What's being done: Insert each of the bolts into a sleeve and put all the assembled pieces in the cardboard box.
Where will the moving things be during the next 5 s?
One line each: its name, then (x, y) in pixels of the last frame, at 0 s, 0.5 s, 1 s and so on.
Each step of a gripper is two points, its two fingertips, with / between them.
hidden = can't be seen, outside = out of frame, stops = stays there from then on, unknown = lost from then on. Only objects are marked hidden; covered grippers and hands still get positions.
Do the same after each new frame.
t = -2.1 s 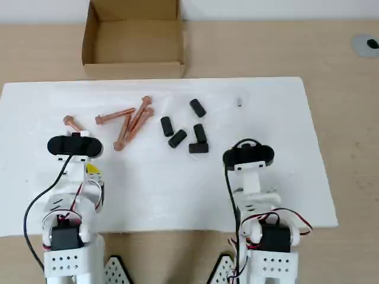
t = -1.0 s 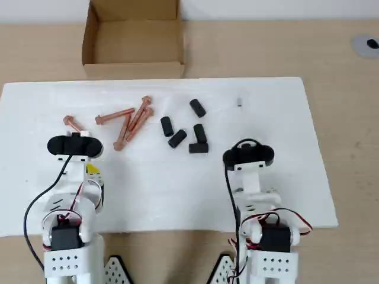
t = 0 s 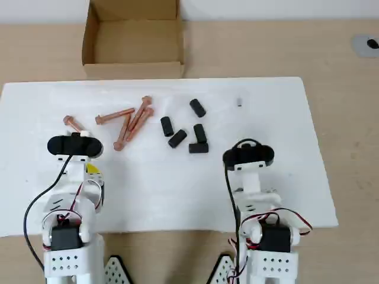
left gripper: (81, 161)/(88, 162) (81, 161)/(88, 162) (81, 161)/(88, 162) (81, 160)/(89, 161) (62, 155)/(81, 151) (57, 152)/(77, 144) (56, 150)/(74, 139) (54, 149)/(71, 134) (57, 138)/(73, 124) (60, 134)/(76, 120) (65, 134)/(81, 120)
right gripper: (243, 175)/(250, 175) (243, 175)/(250, 175) (243, 175)/(250, 175) (243, 175)/(250, 175) (245, 174)/(252, 173) (240, 158)/(248, 157) (235, 140)/(242, 137) (229, 121)/(236, 117) (227, 123)/(234, 118) stops

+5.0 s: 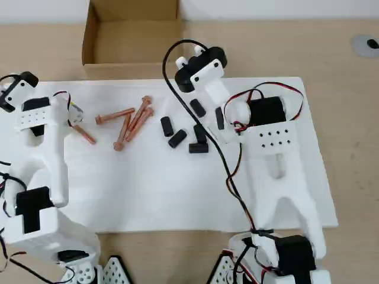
copper-coloured bolt: (79, 130) (79, 131) (79, 132) (68, 136) (57, 141) (50, 147) (45, 154) (40, 158) (34, 160) stops
left gripper: (65, 134)/(81, 120) (69, 135)/(80, 125) (73, 135)/(80, 130) (63, 137)/(70, 133) (53, 139)/(61, 136) (45, 144)/(53, 140) (40, 149)/(48, 144) (33, 152)/(42, 146) (25, 155)/(35, 147) (22, 156)/(33, 147) (22, 156)/(33, 147)
right gripper: (227, 124)/(233, 119) (227, 125)/(234, 120) (227, 126)/(234, 120) (215, 140)/(222, 128) (203, 153)/(210, 136) (198, 160)/(205, 141) (198, 163)/(206, 143) (194, 162)/(203, 141) (190, 159)/(199, 140) (190, 158)/(198, 139) (190, 150)/(198, 132)

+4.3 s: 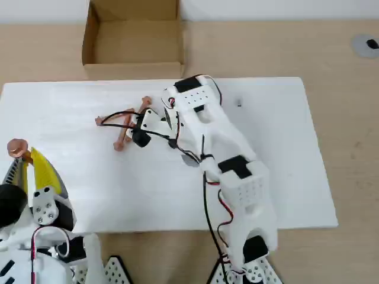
copper-coloured bolt: (31, 161) (31, 161) (31, 161) (32, 160) (31, 161) (35, 159) (36, 158) (36, 142) (63, 129) (86, 125) (102, 125)
black sleeve: hidden hidden hidden hidden hidden (192, 142) hidden hidden hidden (150, 152) (147, 154)
left gripper: (22, 156)/(33, 147) (22, 156)/(33, 147) (22, 156)/(33, 147) (23, 156)/(33, 147) (22, 156)/(33, 147) (26, 154)/(37, 147) (27, 153)/(37, 146) (27, 137)/(38, 130) (53, 124)/(65, 118) (76, 121)/(88, 115) (92, 121)/(104, 115)
right gripper: (189, 161)/(198, 142) (190, 153)/(198, 135) (191, 146)/(198, 128) (200, 146)/(205, 133) (197, 145)/(201, 134) (191, 147)/(194, 136) (187, 127)/(191, 118) (195, 138)/(203, 129) (175, 160)/(183, 152) (152, 164)/(160, 156) (145, 161)/(153, 153)

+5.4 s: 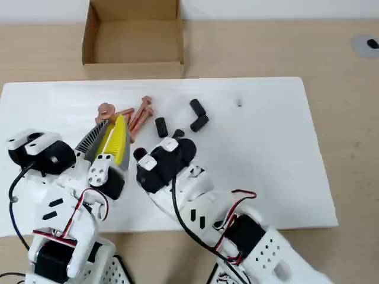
copper-coloured bolt: (118, 125) (131, 131) (128, 132) (127, 132) (128, 131) (132, 132) (140, 139) (151, 146) (162, 153) (161, 107) (160, 62)
left gripper: (109, 120)/(121, 115) (121, 124)/(133, 120) (117, 124)/(130, 119) (116, 123)/(128, 119) (117, 121)/(130, 118) (121, 123)/(133, 119) (125, 131)/(139, 127) (127, 137)/(141, 134) (129, 143)/(143, 141) (105, 150)/(123, 147) (82, 158)/(104, 153)
right gripper: (142, 164)/(150, 156) (142, 164)/(150, 156) (142, 164)/(150, 156) (143, 162)/(152, 154) (145, 160)/(154, 152) (145, 159)/(154, 151) (147, 158)/(156, 150) (149, 156)/(158, 148) (151, 153)/(160, 146) (152, 107)/(161, 101) (153, 61)/(161, 56)

